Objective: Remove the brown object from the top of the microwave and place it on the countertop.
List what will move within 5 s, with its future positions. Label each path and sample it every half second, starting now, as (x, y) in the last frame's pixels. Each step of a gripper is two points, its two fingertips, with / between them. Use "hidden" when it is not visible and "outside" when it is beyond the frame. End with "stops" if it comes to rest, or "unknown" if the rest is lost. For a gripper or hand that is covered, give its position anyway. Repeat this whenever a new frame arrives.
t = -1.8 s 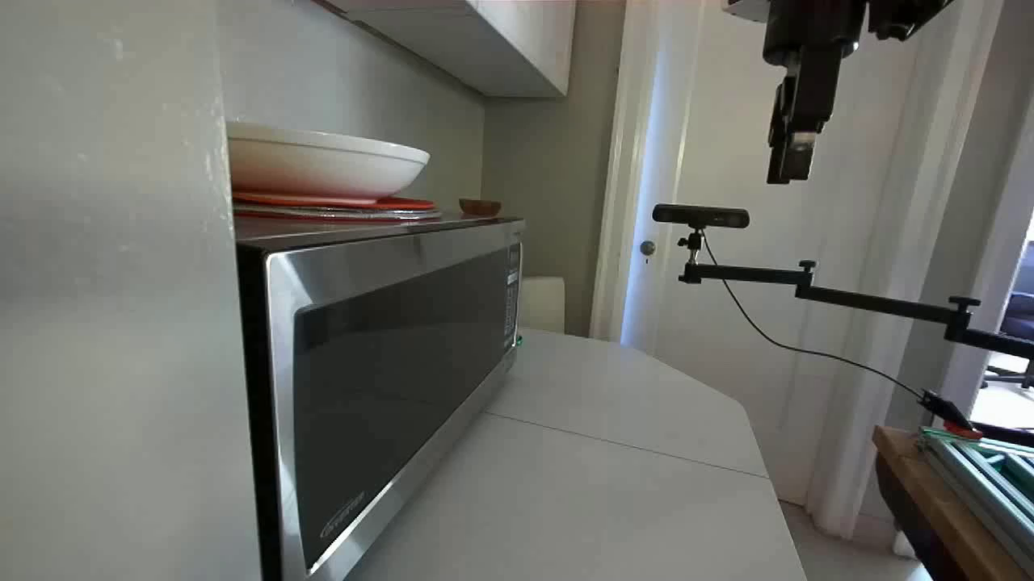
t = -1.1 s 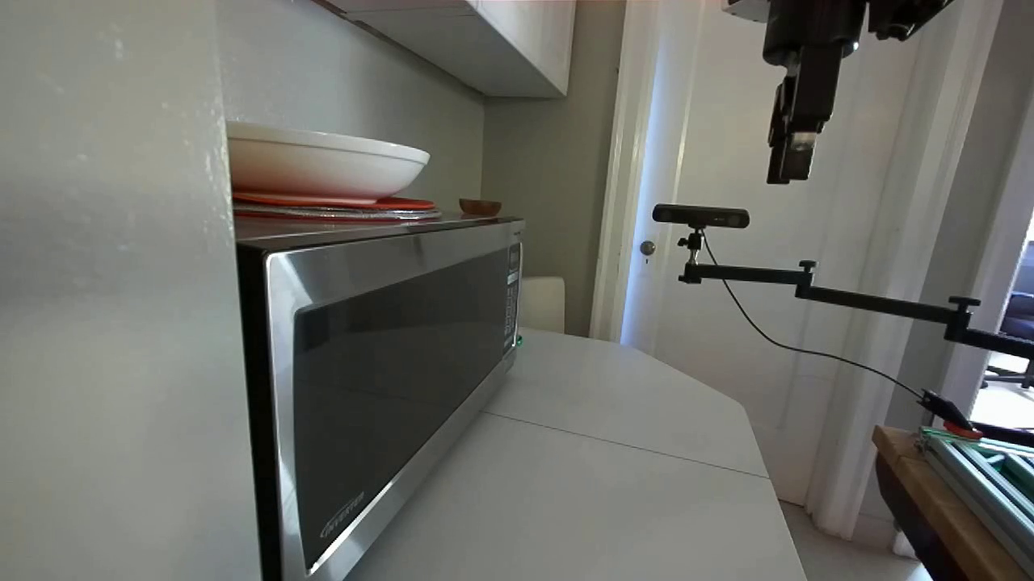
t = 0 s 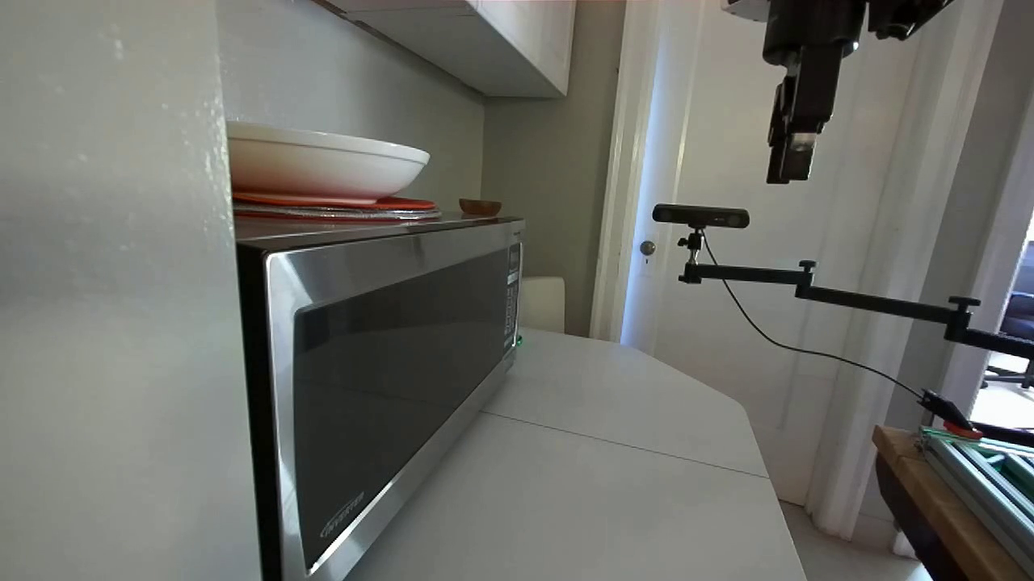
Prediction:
gripper: (777, 183)/(792, 179) (739, 161)/(745, 153) (714, 149)/(712, 137) (714, 141)/(701, 129) (701, 113)/(685, 97) (676, 104)/(659, 90) (643, 96)/(626, 86) (628, 94)/(611, 83) (615, 103)/(607, 93) (602, 108)/(596, 99) (575, 123)/(565, 111)

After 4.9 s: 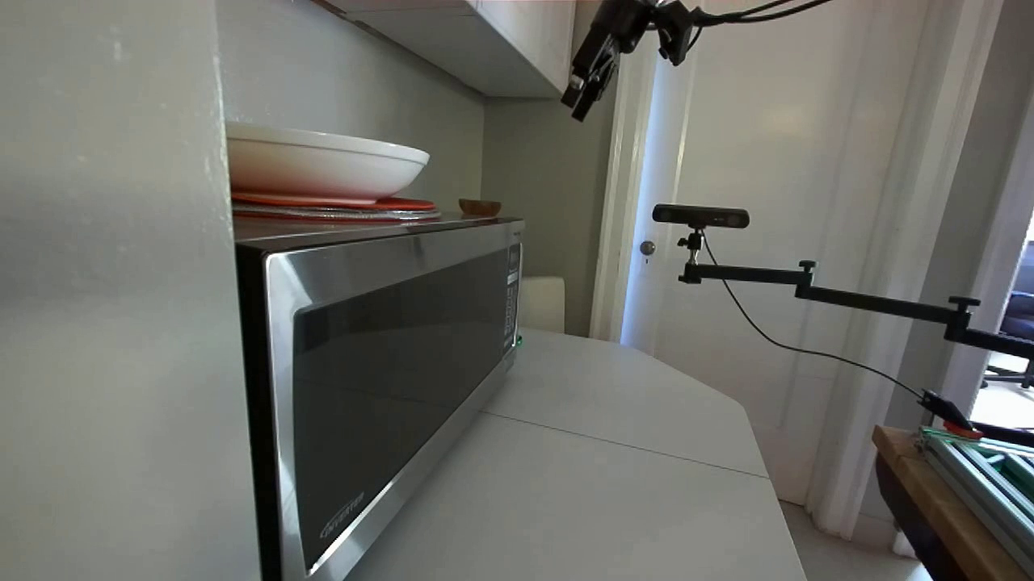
gripper: (576, 120)/(567, 107) (601, 156)/(601, 138) (623, 158)/(628, 138) (625, 155)/(628, 135) (591, 161)/(579, 146) (574, 166)/(557, 155) (557, 168)/(538, 163) (537, 176)/(518, 173) (531, 185)/(510, 183) (525, 188)/(504, 186) (521, 189)/(499, 188)

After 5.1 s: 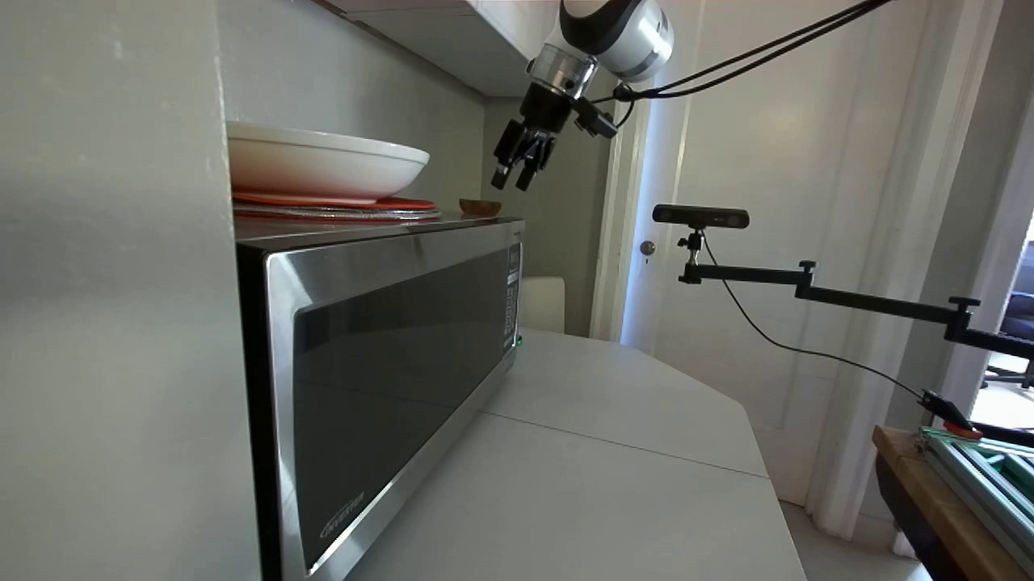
small brown wooden piece: (480, 207) (480, 207) (481, 207) (480, 204) (520, 191) (582, 233) (588, 281) (581, 327) (573, 373) (565, 379) (561, 395)
gripper: (519, 189)/(497, 188) (507, 194)/(484, 194) (494, 212)/(477, 213) (486, 209)/(479, 209) (520, 193)/(516, 191) (592, 232)/(594, 231) (576, 298)/(580, 303) (568, 337)/(572, 343) (573, 377)/(576, 384) (565, 376)/(568, 385) (562, 394)/(564, 402)

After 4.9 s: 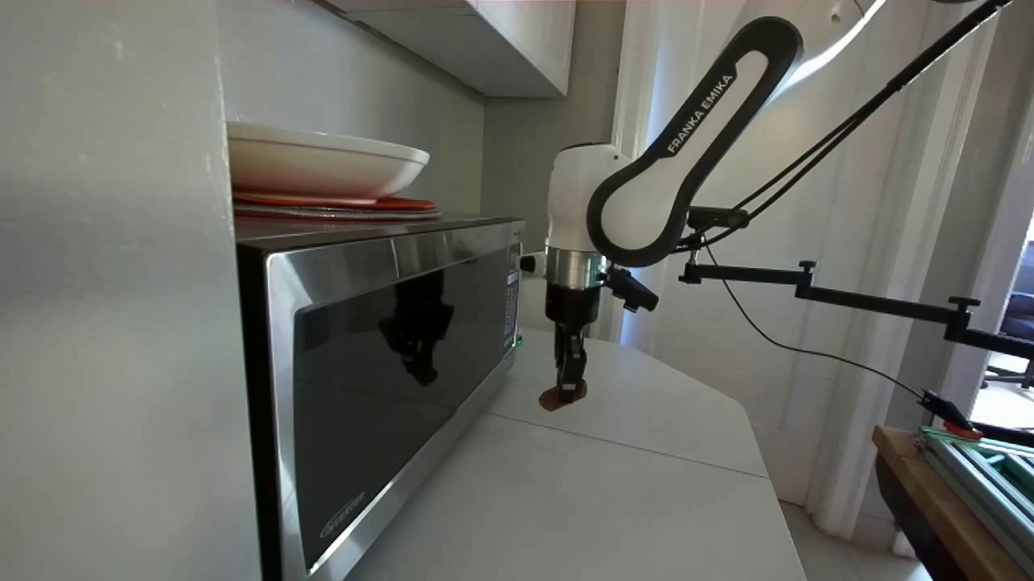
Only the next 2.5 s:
small brown wooden piece: (562, 394) (552, 403) (555, 403) (562, 415) stops
gripper: (564, 392)/(566, 401) (553, 402)/(554, 411) (557, 401)/(558, 411) (558, 386)/(563, 412) (575, 349)/(580, 375) (593, 306)/(595, 327)

